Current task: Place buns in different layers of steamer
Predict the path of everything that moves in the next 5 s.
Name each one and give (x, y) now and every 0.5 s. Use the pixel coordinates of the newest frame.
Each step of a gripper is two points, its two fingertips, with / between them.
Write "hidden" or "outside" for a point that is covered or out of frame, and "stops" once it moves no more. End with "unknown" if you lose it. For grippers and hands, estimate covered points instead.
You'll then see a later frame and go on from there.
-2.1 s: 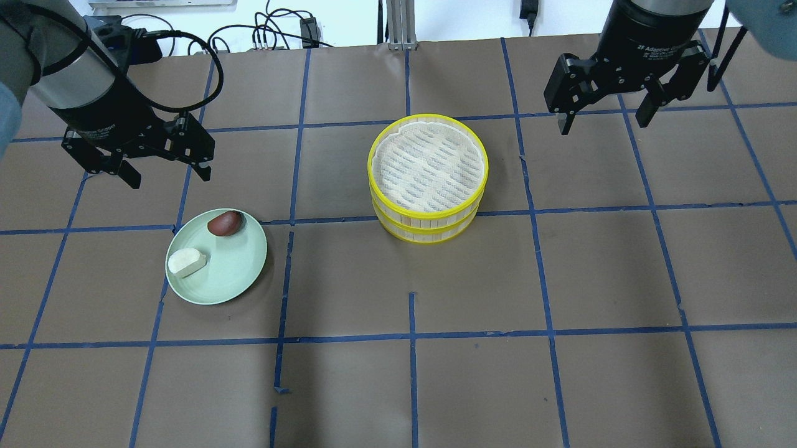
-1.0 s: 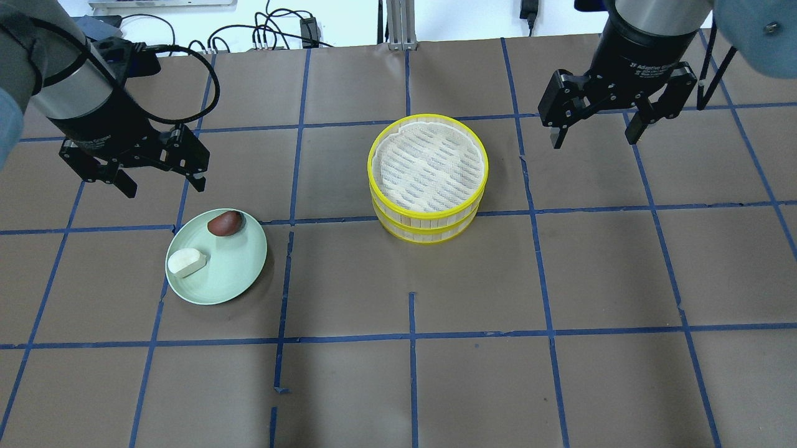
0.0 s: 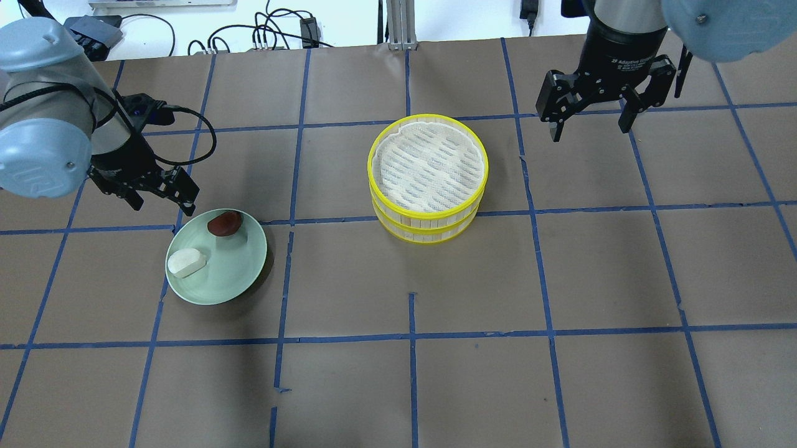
white bun: (187, 261) (187, 261) (187, 261) (187, 261) (187, 261) (187, 261) (187, 261) (186, 260) (186, 258) (197, 236) (247, 197)
yellow steamer layer with cloth liner: (427, 171) (427, 171) (427, 171) (427, 171) (428, 169) (433, 160) (470, 151) (528, 147) (570, 153) stops
robot's left gripper: (141, 208)/(189, 213) (166, 220)/(208, 231) (160, 234)/(201, 246) (171, 242)/(206, 252) (178, 230)/(180, 231) (172, 222)/(179, 224) (165, 242)/(203, 253) (170, 253)/(209, 265) (178, 250)/(197, 254) (179, 219)/(185, 220) (244, 193)/(247, 193)
robot's right gripper: (555, 137)/(618, 129) (508, 143)/(563, 138) (470, 150)/(519, 149) (462, 167)/(506, 169) (478, 175)/(491, 175) (485, 168)/(489, 168) (529, 143)/(533, 142) (591, 138)/(595, 138) (624, 138)/(628, 137) stops

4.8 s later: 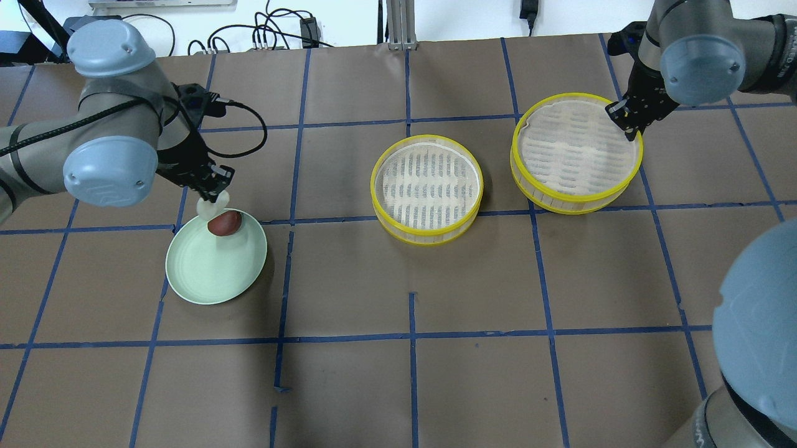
white bun: (212, 205) (310, 183) (370, 174) (407, 173) (444, 172) hidden hidden hidden hidden hidden hidden
yellow steamer layer with cloth liner: (577, 152) (576, 153) (571, 152) (564, 151) (558, 149) (504, 149) (443, 158) (421, 168) (422, 171) (426, 167) (432, 162)
robot's left gripper: (206, 201)/(211, 202) (314, 179)/(318, 178) (381, 153)/(385, 151) (379, 154)/(407, 139) (352, 152)/(393, 140) (252, 173)/(295, 180) (211, 226)/(253, 234) (206, 228)/(248, 238) (207, 220)/(246, 229) (219, 224)/(229, 227) (218, 206)/(218, 206)
robot's right gripper: (630, 136)/(634, 135) (629, 137)/(633, 136) (629, 139)/(633, 138) (629, 138)/(633, 137) (618, 136)/(622, 136) (565, 145)/(570, 144) (496, 163)/(500, 164) (474, 176)/(478, 177) (481, 175)/(485, 175) (484, 171)/(488, 171) (486, 166)/(490, 167)

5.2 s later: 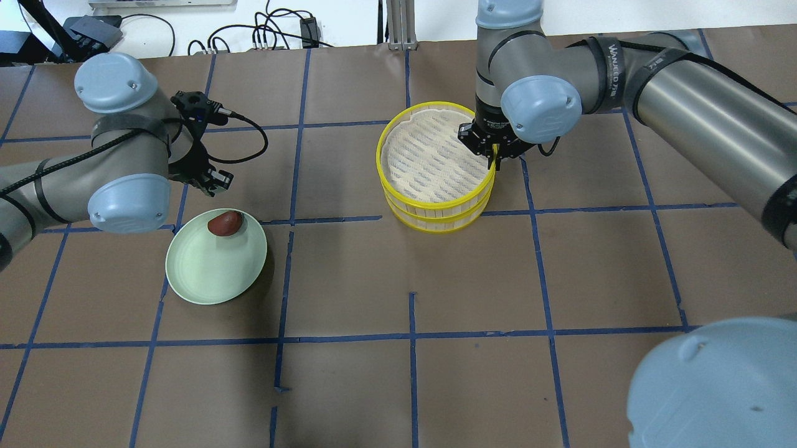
reddish-brown bun: (225, 223) (225, 223) (225, 223) (225, 223) (222, 223) (233, 204) (267, 186) (301, 176) (334, 165) (362, 146) (376, 134)
yellow steamer layer with cloth liner: (436, 159) (438, 160) (441, 155) (454, 156) (451, 153) (447, 155) (445, 158) (440, 160) (435, 163) (428, 167) (428, 168)
robot's left gripper: (213, 194)/(213, 194) (216, 194)/(217, 194) (210, 207)/(243, 216) (211, 213)/(246, 223) (217, 220)/(232, 225) (228, 201)/(234, 203) (265, 184)/(270, 184) (295, 169)/(299, 169) (334, 161)/(338, 161) (362, 140)/(366, 140) (375, 130)/(379, 130)
robot's right gripper: (492, 166)/(496, 166) (493, 168)/(497, 169) (494, 160)/(498, 160) (511, 162)/(515, 163) (507, 163)/(511, 164) (502, 166)/(506, 167) (499, 170)/(503, 171) (492, 177)/(495, 178) (488, 182)/(492, 183) (479, 188)/(484, 189) (465, 163)/(501, 174)

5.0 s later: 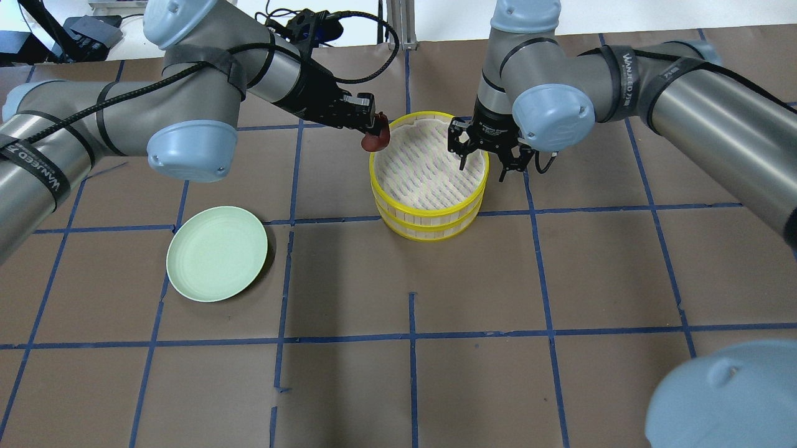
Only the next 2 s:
reddish-brown bun: (376, 134) (380, 130) (401, 148) (415, 159) (416, 149)
robot's left gripper: (374, 131)/(378, 131) (381, 124)/(386, 123) (376, 129)/(411, 122) (389, 126)/(431, 116) (394, 116)/(437, 105)
robot's right gripper: (465, 167)/(499, 177) (496, 126)/(550, 134) (541, 116)/(606, 111) (539, 118)/(605, 115) (531, 115)/(598, 119)

